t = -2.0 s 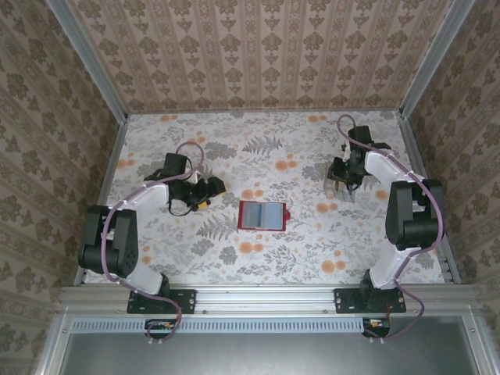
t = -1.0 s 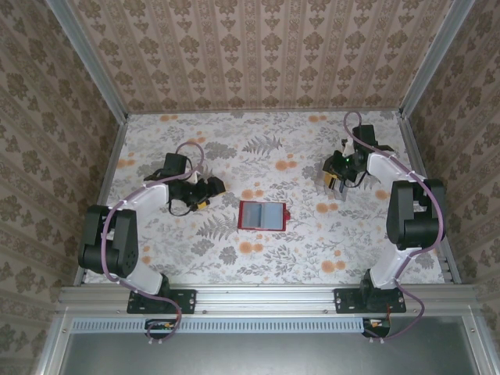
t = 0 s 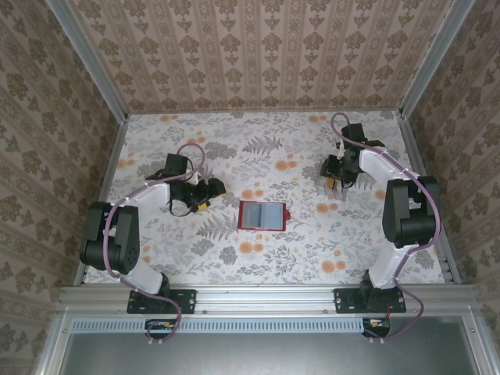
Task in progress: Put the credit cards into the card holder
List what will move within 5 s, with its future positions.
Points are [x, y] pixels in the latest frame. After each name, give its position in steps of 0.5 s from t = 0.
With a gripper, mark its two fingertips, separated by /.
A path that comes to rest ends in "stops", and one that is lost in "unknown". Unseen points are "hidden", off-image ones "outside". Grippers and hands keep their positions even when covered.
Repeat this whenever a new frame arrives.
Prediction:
clear plastic card stand: [332, 183] [326, 180] [322, 178] [319, 176] [316, 174] stops
orange credit card: [331, 180] [324, 177] [319, 176] [311, 183] [300, 196] [289, 209] [269, 214] [264, 212] [263, 213] [263, 214] [255, 215]
blue credit card: [342, 183] [336, 182] [332, 180] [330, 178] [327, 177] stops
dark blue credit card: [334, 181] [327, 179] [322, 177] [318, 175] [315, 173] stops
robot's left gripper: [210, 204]/[225, 193] [210, 204]/[225, 194] [210, 205]/[224, 195] [210, 205]/[224, 195] [210, 204]/[225, 194] [224, 213]/[239, 207] [235, 217]/[245, 213] [236, 219]/[242, 217] stops
robot's right gripper: [324, 175]/[335, 178] [319, 173]/[326, 176] [315, 169]/[319, 171] [318, 170]/[319, 170] [326, 172]/[326, 172] [295, 208]/[295, 208] [274, 212]/[275, 212] [270, 210]/[270, 210] [272, 216]/[272, 216] [270, 214]/[270, 214] [262, 214]/[262, 214]

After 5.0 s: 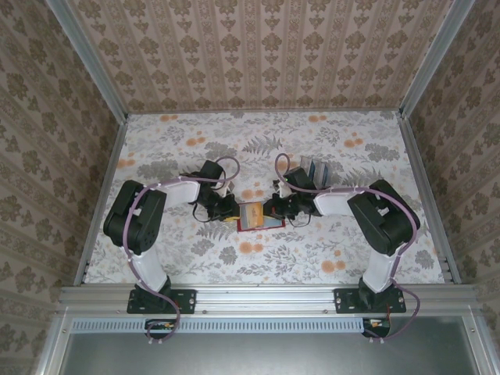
robot's left gripper: [236, 218]/[239, 218] [236, 218]/[238, 218] [231, 217]/[234, 216] [231, 216]/[235, 215] [232, 217]/[236, 216] [233, 217]/[236, 216] [232, 217]/[236, 216] [231, 216]/[235, 214] [225, 208]/[230, 206] [216, 202]/[221, 198] [209, 197]/[215, 192]
robot's right gripper: [262, 214]/[262, 214] [255, 219]/[255, 220] [259, 217]/[267, 219] [268, 222]/[277, 223] [265, 223]/[271, 224] [260, 221]/[261, 221] [253, 219]/[258, 220] [247, 216]/[254, 218] [239, 213]/[247, 216] [220, 209]/[228, 213] [228, 186]/[236, 188]

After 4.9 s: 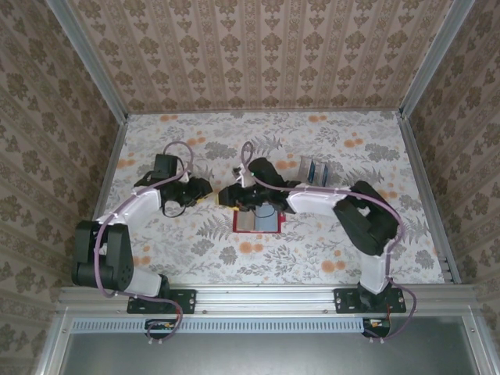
clear plastic card stand: [314, 173] [314, 173] [314, 174] [310, 174] [303, 173] [302, 173] [303, 173] [300, 171] [293, 169] [291, 168] [289, 167]
blue credit card: [324, 175] [324, 175] hidden hidden [311, 177] [311, 177] [311, 176] [308, 174] [301, 172] [300, 172] [297, 170]
dark blue credit card: [312, 171] [312, 171] hidden hidden [301, 170] [300, 170] [301, 170] [298, 168] [291, 166] stops
robot's left gripper: [206, 196]/[212, 191] [220, 197]/[228, 193] [220, 198]/[228, 194] [220, 200]/[228, 196] [221, 201]/[229, 197] [222, 202]/[230, 197] [223, 202]/[231, 198] [224, 201]/[233, 197] stops
robot's right gripper: [217, 201]/[224, 204] [291, 160]/[307, 164] [296, 170]/[312, 175] [293, 168]/[306, 173] [291, 163]/[299, 168] [292, 164]/[295, 166] [294, 162]/[304, 167] [289, 162]/[301, 166] [284, 159]/[289, 162] stops

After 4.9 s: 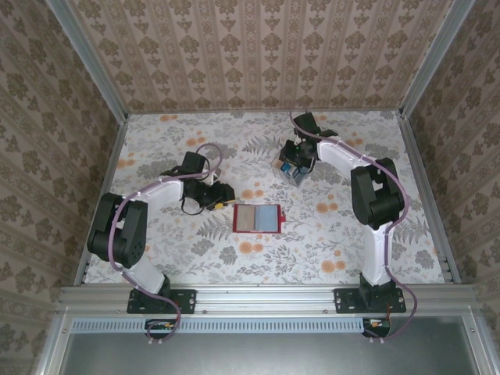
clear plastic card stand: [289, 167] [288, 167] [287, 166] [287, 166] [290, 166] [297, 168] [302, 170] stops
blue credit card: [298, 170] [297, 170] [296, 169] [295, 169] [299, 170] [307, 171] [311, 172] stops
dark blue credit card: [287, 165] [287, 164] [286, 164] [285, 163] [288, 164] [297, 168] [301, 169] stops
robot's right gripper: [282, 160]/[288, 162] [281, 160]/[286, 161] [290, 151]/[300, 154] [288, 164]/[301, 167] [292, 164]/[301, 166] [304, 165]/[311, 167] [309, 169]/[317, 171] [312, 170]/[319, 171] [315, 171]/[319, 171] [310, 171]/[322, 172] [304, 168]/[313, 170]

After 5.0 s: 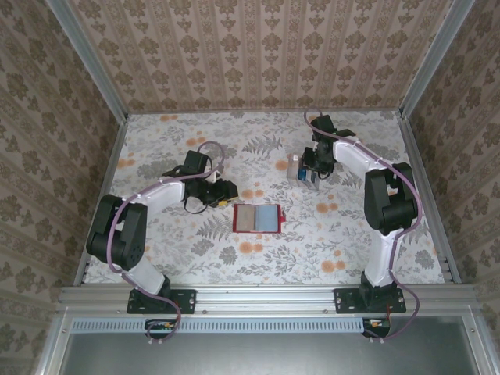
blue credit card: [313, 173] [308, 173] [306, 173] [305, 172] [308, 170] [306, 168] [292, 168] [284, 166] [285, 167] [280, 189] [271, 210]
robot's left gripper: [230, 200]/[238, 196] [230, 200]/[238, 196] [230, 201]/[238, 197] [230, 201]/[238, 197] [230, 200]/[238, 196] [243, 194]/[250, 190] [267, 178]/[272, 172] [276, 172]/[277, 170] [278, 167]/[278, 167] [255, 182]/[256, 177] [230, 211]/[237, 208]
robot's right gripper: [304, 168]/[313, 170] [302, 166]/[308, 168] [303, 167]/[304, 167] [306, 167]/[306, 167] [311, 165]/[311, 165] [316, 166]/[316, 166] [298, 166]/[298, 166] [290, 164]/[290, 165] [287, 167]/[289, 169] [285, 185]/[285, 185] [273, 216]/[273, 216]

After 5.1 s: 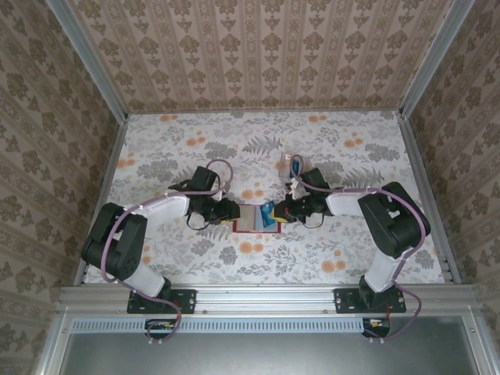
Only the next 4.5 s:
blue credit card: [269, 214] [263, 212] [263, 216] [261, 218] [260, 218] [256, 217] [250, 216] stops
robot's right gripper: [272, 217]/[272, 217] [266, 215]/[267, 215] [267, 220]/[267, 220] [268, 222]/[268, 222] [263, 222]/[263, 222] [260, 220]/[260, 221] [249, 219]/[252, 222] [256, 221]/[261, 223] stops

